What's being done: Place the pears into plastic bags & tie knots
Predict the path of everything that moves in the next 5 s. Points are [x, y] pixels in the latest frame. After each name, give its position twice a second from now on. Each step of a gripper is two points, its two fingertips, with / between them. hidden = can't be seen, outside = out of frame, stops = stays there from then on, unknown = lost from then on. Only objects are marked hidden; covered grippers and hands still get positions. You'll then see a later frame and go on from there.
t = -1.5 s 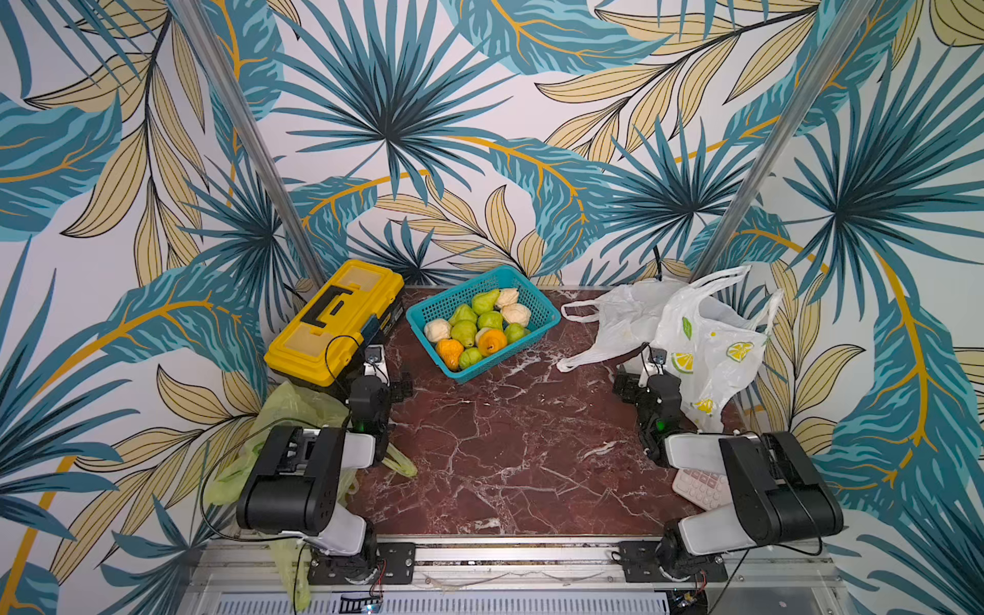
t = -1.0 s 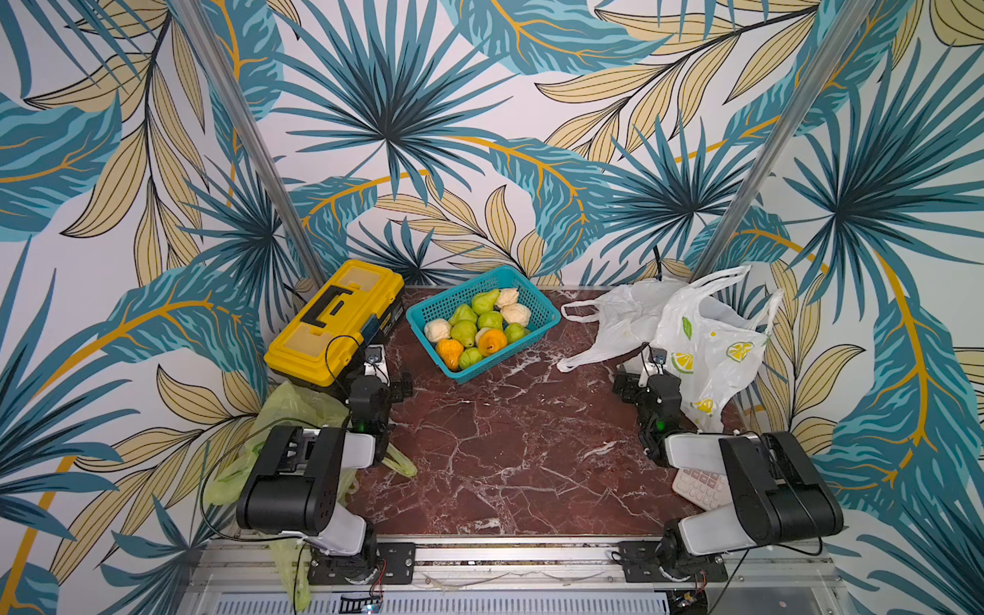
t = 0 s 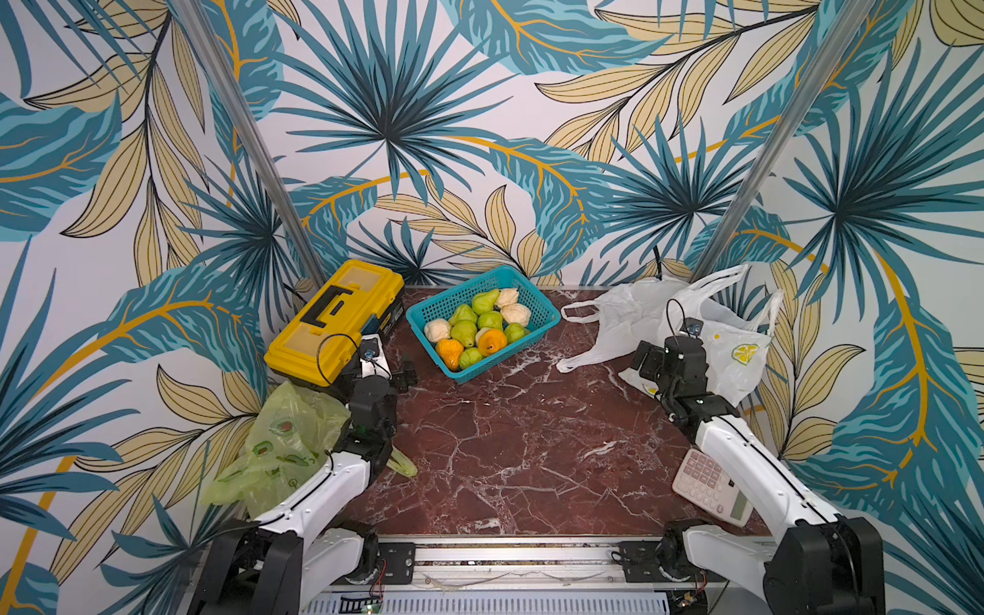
green plastic bag: [292, 458] [295, 462] [298, 465] [301, 469] [380, 430] [417, 414] [426, 411] [414, 410] [409, 413] [417, 418] [418, 414]
robot's left gripper: [358, 355]/[401, 349] [361, 353]/[403, 341] [353, 347]/[391, 334] [342, 347]/[381, 334] [362, 324]/[401, 322] [446, 340]/[481, 364] [475, 352]/[502, 390] [461, 340]/[484, 379] [483, 346]/[485, 350] [458, 301]/[459, 301] [446, 312]/[447, 313]
robot's right gripper: [643, 346]/[683, 361] [599, 381]/[627, 396] [450, 430]/[481, 419] [395, 466]/[416, 452] [458, 435]/[459, 435] [521, 380]/[521, 380] [481, 360]/[481, 360] [476, 349]/[476, 349] [488, 325]/[490, 328] [508, 360]/[529, 375] [454, 376]/[483, 380]

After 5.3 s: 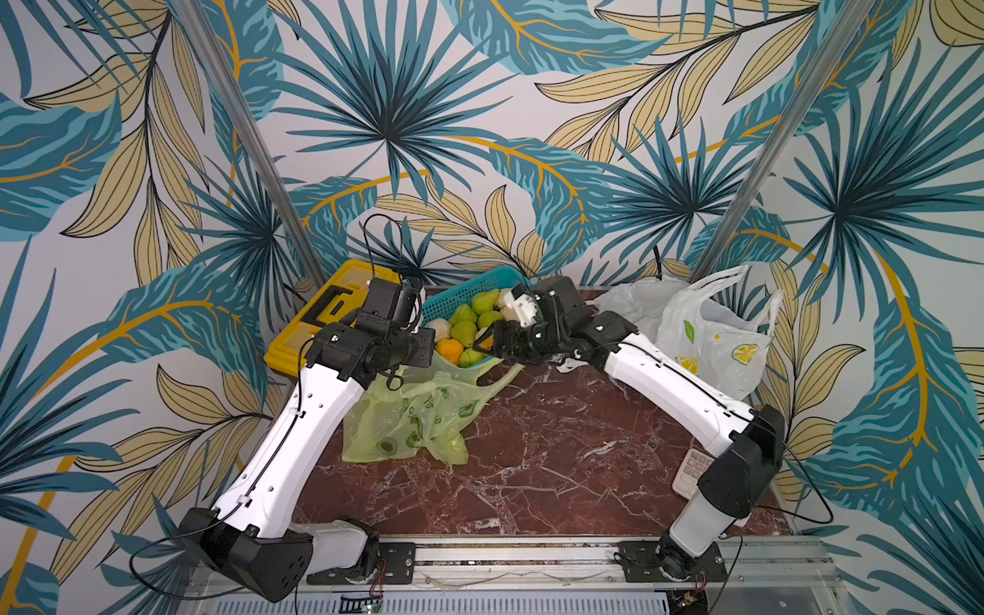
green plastic bag: [418, 412] [425, 412] [431, 412] [438, 413] [443, 414] [449, 417] [454, 419] [456, 420] [457, 426] [434, 417] [423, 413]
teal plastic basket: [483, 321] [483, 322] [483, 323] [500, 333] [513, 342] [522, 348] stops
orange pear: [490, 341] [493, 344] [495, 347] [518, 354] [539, 360] [553, 365] [549, 352] [498, 367] [463, 438] [436, 432] [425, 429]
green pear: [464, 332] [466, 334] [467, 335] [484, 349] [501, 359] [514, 367] [517, 369] hidden hidden [517, 371] [518, 371]
green pear: [490, 320] hidden hidden [504, 332] [515, 339] [523, 343] [524, 344] hidden hidden hidden hidden
cream pear: hidden hidden hidden [503, 351] [522, 355] [535, 359] [538, 361] hidden hidden [543, 361] [546, 360]
orange pear: [449, 352] [451, 353] [453, 354] [474, 368] [498, 380] [514, 389] stops
green pear: [469, 358] [471, 359] [473, 360] [497, 373] [522, 382] [539, 388] [541, 389] hidden [544, 394] stops
robot's left gripper: [422, 344]/[423, 344] [418, 342]/[419, 342] [441, 347]/[442, 347] [464, 348]/[464, 349] [466, 348]/[467, 348] [450, 351]/[451, 352] [456, 346]/[457, 347] [471, 342]/[472, 342] [455, 344]/[455, 344] [398, 331]/[399, 331] [423, 329]/[424, 329]
robot's right gripper: [474, 347]/[499, 355] [491, 318]/[522, 324] [484, 333]/[510, 338] [531, 340]/[547, 343] [534, 310]/[554, 315] [538, 359]/[569, 355] [540, 349]/[559, 348] [478, 353]/[496, 357] [443, 382]/[475, 383] [523, 336]/[551, 342] [505, 355]/[529, 354]

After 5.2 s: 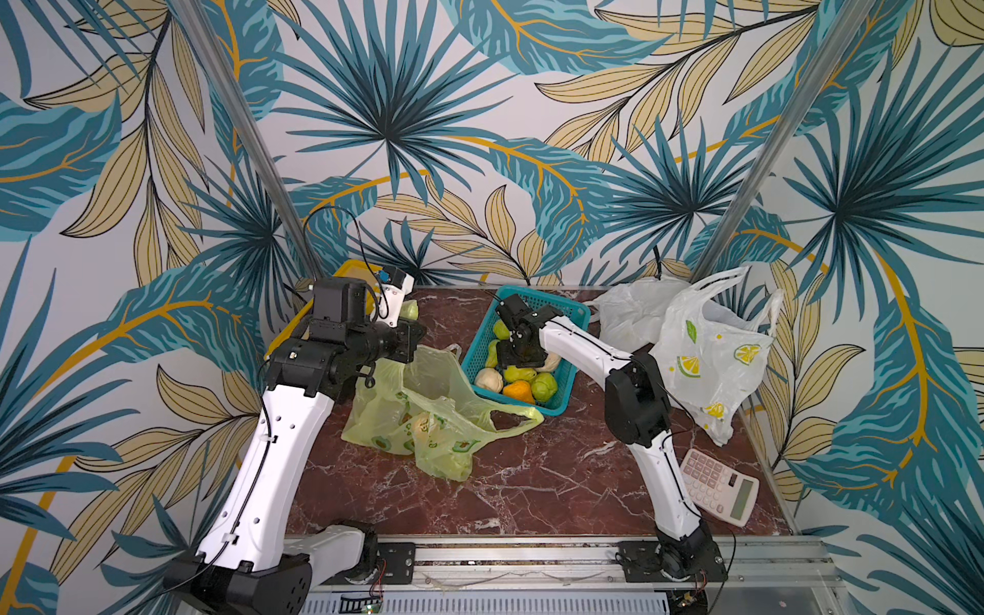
orange pear: [424, 429] [423, 427] [423, 427] [424, 428] [425, 431] [424, 442] stops
green pear: [520, 372] [518, 375] [526, 361] [505, 352] [451, 376] [454, 428] [455, 449] [455, 449] [458, 451] [463, 456] [466, 458]
green pear: hidden hidden hidden hidden hidden [530, 354] [533, 347] [537, 336] [513, 349] [470, 378] [444, 395]
robot's right gripper: [501, 365]/[526, 364] [507, 371]/[530, 367] [514, 384]/[530, 381] [508, 349]/[521, 347] [441, 389]/[464, 387] [518, 344]/[544, 347] [519, 356]/[544, 354] [528, 346]/[543, 345] [480, 360]/[494, 359] [446, 371]/[471, 369] [532, 352]/[565, 353]

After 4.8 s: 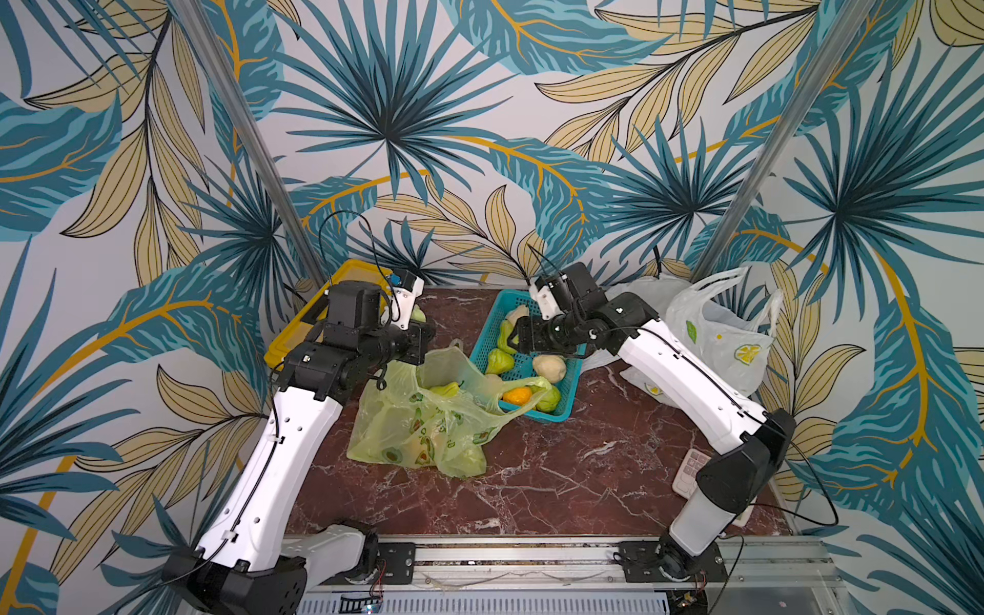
green plastic bag: [432, 411] [432, 411] [432, 412] [432, 414] [432, 415] [430, 415] [430, 415] [434, 415] [437, 415] [461, 411] [487, 423]
orange pear: [423, 449] [423, 449] [422, 450] [421, 452] [420, 454] [421, 454] [421, 454] [424, 454] [427, 454] [454, 454] [484, 470]
green pear: [466, 458] [466, 458] [467, 460] [468, 463] [469, 464] [469, 464] [469, 464] [471, 465] [472, 465] [489, 463] [525, 472]
green pear: [444, 395] [444, 395] [445, 397] [447, 400] [447, 401] [447, 401] [447, 401] [455, 403] [462, 406] [481, 412] [502, 435]
cream pear: [549, 366] [549, 368] [525, 391] [484, 427] [460, 449] [460, 449] [460, 449] [461, 449] [462, 450] [478, 452] [511, 464]
robot's left gripper: [434, 331]/[435, 331] [428, 330]/[429, 330] [431, 332]/[431, 332] [435, 328]/[436, 328] [436, 326]/[437, 326] [436, 321]/[437, 322] [434, 320]/[434, 320] [436, 321]/[437, 321] [428, 323]/[428, 324] [423, 326]/[423, 326] [469, 345]/[469, 345]
robot's right gripper: [507, 344]/[534, 345] [533, 366]/[564, 358] [536, 350]/[555, 347] [448, 374]/[469, 374] [542, 334]/[576, 339] [583, 343]/[612, 339] [565, 351]/[597, 354] [530, 379]/[539, 377] [535, 377]/[566, 370] [543, 363]/[543, 363] [574, 344]/[579, 344]

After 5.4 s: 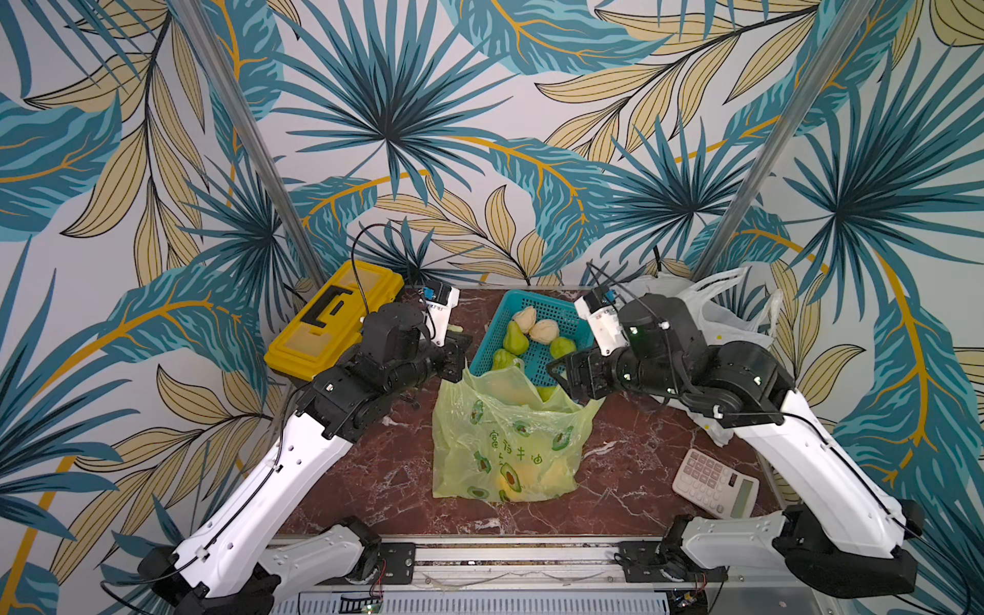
orange pear: [509, 483] [506, 482] [497, 477] [491, 471] stops
green pear: [553, 480] [551, 479] [544, 476] [535, 474] stops
robot's left gripper: [471, 338]/[472, 338] [467, 332]/[468, 332] [463, 327]/[464, 327] [461, 327]/[461, 327] [437, 319]/[461, 323] [429, 333]/[459, 345] [450, 334]/[468, 346] [461, 338]/[463, 341] [467, 345]/[470, 348] stops
robot's right gripper: [547, 367]/[583, 354] [492, 359]/[532, 332] [452, 383]/[488, 358] [434, 371]/[462, 353] [440, 365]/[446, 360] [447, 375]/[453, 371] [444, 377]/[450, 372] [454, 365]/[473, 357] [450, 334]/[469, 331] [449, 325]/[449, 325] [451, 317]/[454, 317]

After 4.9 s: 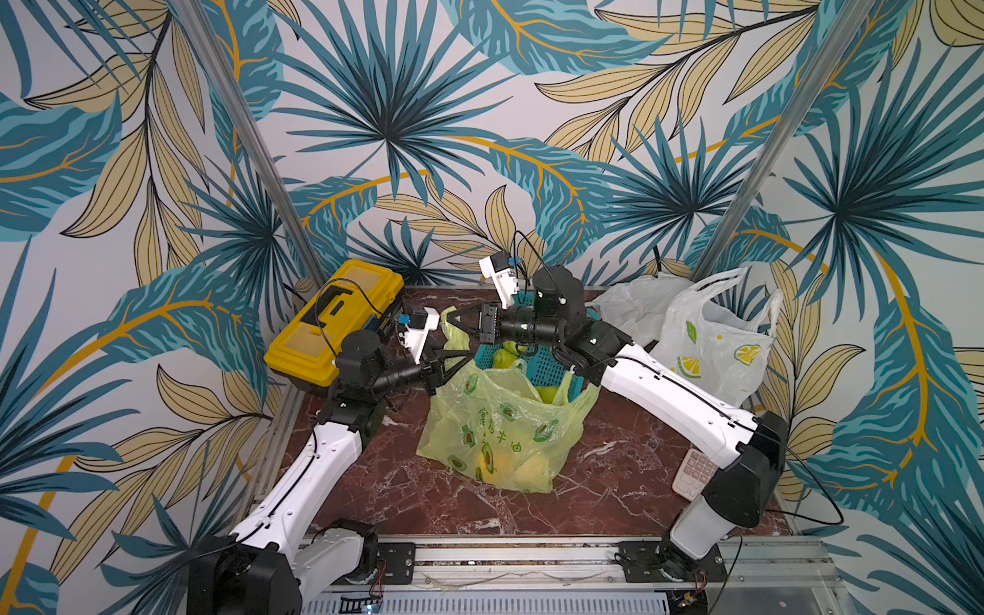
green plastic bag: [501, 424] [502, 424] [494, 417] [491, 410] [493, 405] [486, 406] stops
green pear: [532, 472] [532, 472] [525, 467] [527, 459] [535, 452] [527, 454] stops
cream pear: [530, 466] [530, 466] [523, 460] [526, 452] [535, 445] [525, 448] stops
robot's left gripper: [469, 348]/[472, 353] [473, 335]/[482, 349] [459, 337]/[459, 337] [453, 333]/[453, 334] [448, 342]/[448, 342] [440, 337]/[440, 337] [443, 341]/[443, 341] [442, 341]/[442, 341] [442, 341]/[442, 341] [441, 342]/[442, 342] [467, 350]/[467, 350]
robot's right gripper: [448, 317]/[451, 316] [454, 317]/[455, 317] [503, 309]/[522, 309] [557, 352]/[583, 351] [547, 317]/[548, 318] [543, 326]/[570, 324] [534, 358]/[556, 344] [525, 342]/[534, 338] [521, 344]/[535, 339] [526, 345]/[531, 345] [525, 354]/[525, 354]

